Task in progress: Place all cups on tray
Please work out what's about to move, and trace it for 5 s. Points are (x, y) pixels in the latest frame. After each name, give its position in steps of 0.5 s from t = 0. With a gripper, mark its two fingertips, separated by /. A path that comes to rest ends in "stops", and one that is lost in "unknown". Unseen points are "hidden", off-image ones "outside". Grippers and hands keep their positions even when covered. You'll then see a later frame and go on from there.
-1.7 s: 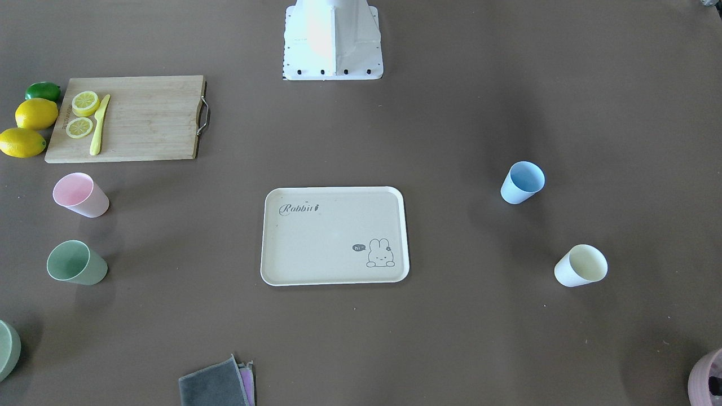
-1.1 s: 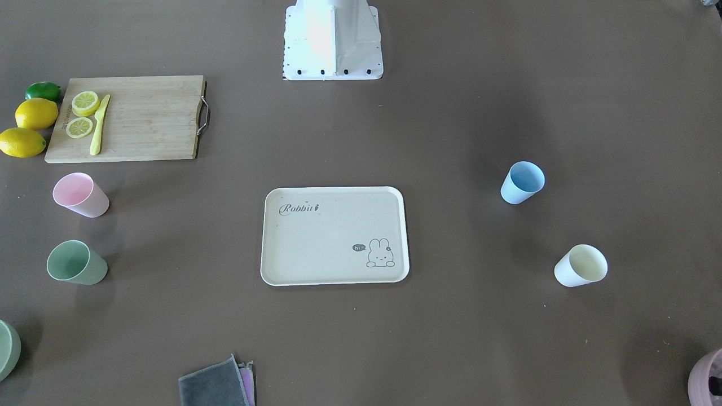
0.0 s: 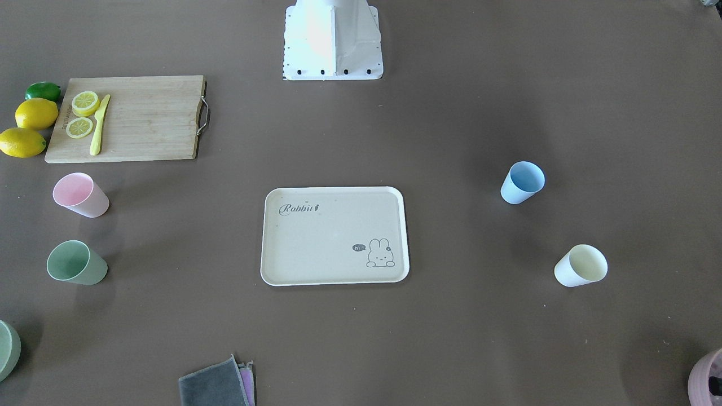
cream cup: (581, 266) (581, 266) (581, 266) (581, 266) (579, 266) (564, 264) (548, 262) (501, 255) (417, 243) (393, 241) (391, 242)
robot's left gripper: outside (693, 252)/(646, 239) (645, 281)/(601, 271) (622, 282)/(582, 272) (620, 278)/(580, 268) (602, 273)/(579, 266) (573, 269)/(572, 269) (501, 259)/(500, 258) (416, 246)/(415, 246) (407, 245)/(399, 244) (436, 248)/(395, 240)
robot's right gripper: outside outside (13, 214)/outside (15, 214)/outside (16, 214)/outside (16, 214)/outside (16, 214)/outside (17, 214)/outside stops

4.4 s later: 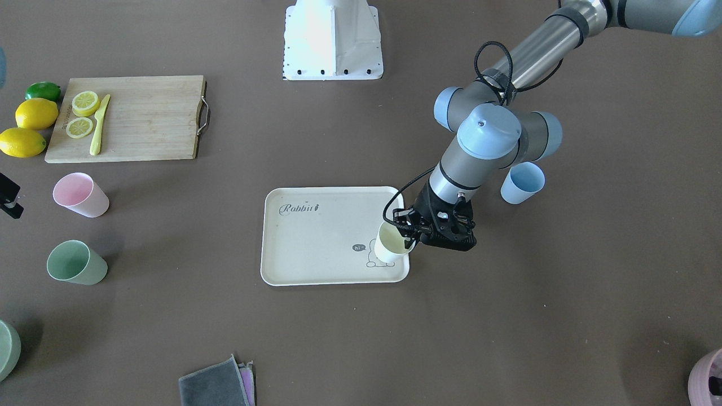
pink cup: (80, 195) (80, 195) (80, 195) (80, 195) (80, 195) (115, 199) (177, 206) (252, 197) (271, 196) (277, 198) (281, 198)
robot's left gripper: (405, 245)/(402, 244) (429, 247)/(390, 240) (510, 244)/(465, 232) (580, 245)/(533, 231) (589, 247)/(542, 232) (606, 253)/(557, 239) (656, 258)/(607, 243) (670, 252)/(622, 237) (671, 251)/(623, 236) (670, 251)/(623, 236) (663, 235)/(618, 223)
robot's right gripper: (19, 215)/outside (21, 214)/outside (41, 197)/outside (66, 186)/(18, 191) (67, 195)/(43, 198) (76, 203)/(74, 203) (153, 204)/(152, 204) (239, 193)/(237, 193) (265, 191)/(263, 190) (279, 191)/(259, 189) (272, 197)/(229, 194)

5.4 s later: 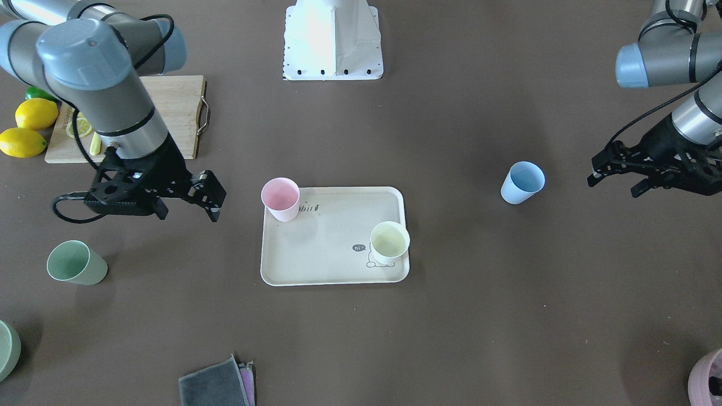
blue cup: (522, 183) (522, 183) (522, 183) (499, 183) (453, 184) (408, 185) (389, 189) (379, 195) (370, 200) stops
robot's left gripper: (632, 196)/(591, 186) (579, 183)/(543, 174) (561, 182)/(529, 176) (531, 181)/(528, 180) (497, 191)/(496, 190) (434, 186)/(432, 186) (387, 196)/(386, 196) (386, 198)/(378, 196) (437, 207)/(397, 199) (520, 228)/(477, 217) (535, 230)/(492, 219)
robot's right gripper: (215, 216)/(167, 215) (95, 232)/(39, 237) (50, 232)/outside (41, 235)/outside (22, 254)/outside (14, 260)/outside (18, 266)/outside (20, 266)/outside (35, 267)/outside (64, 263)/(15, 268) (76, 263)/(50, 265)

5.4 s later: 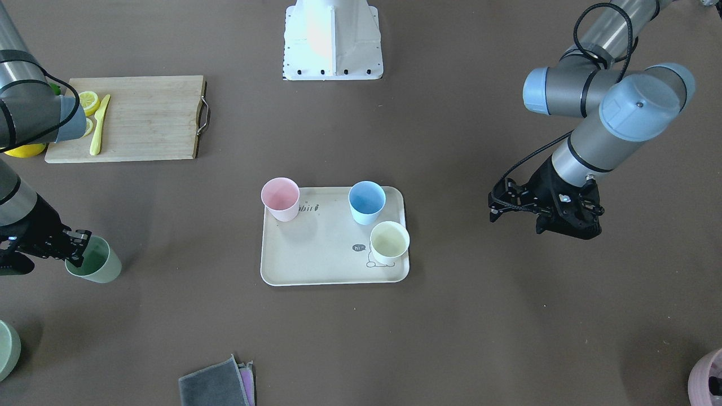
green cup: (92, 258) (179, 250) (262, 242) (291, 239) stops
robot's left gripper: (535, 230)/(493, 218) (556, 231)/(513, 220) (673, 243)/(624, 229) (692, 243)/(641, 228) (692, 242)/(641, 228) (686, 240)/(637, 225) (691, 236)/(642, 221) outside/(706, 210) outside outside outside
robot's right gripper: (81, 263)/(79, 263) (173, 255)/(172, 255) (268, 239)/(266, 238) (289, 234)/(276, 232) (298, 236)/(258, 231) (285, 239)/(241, 234) (216, 245)/(169, 244) (88, 238)/(35, 243) outside outside outside

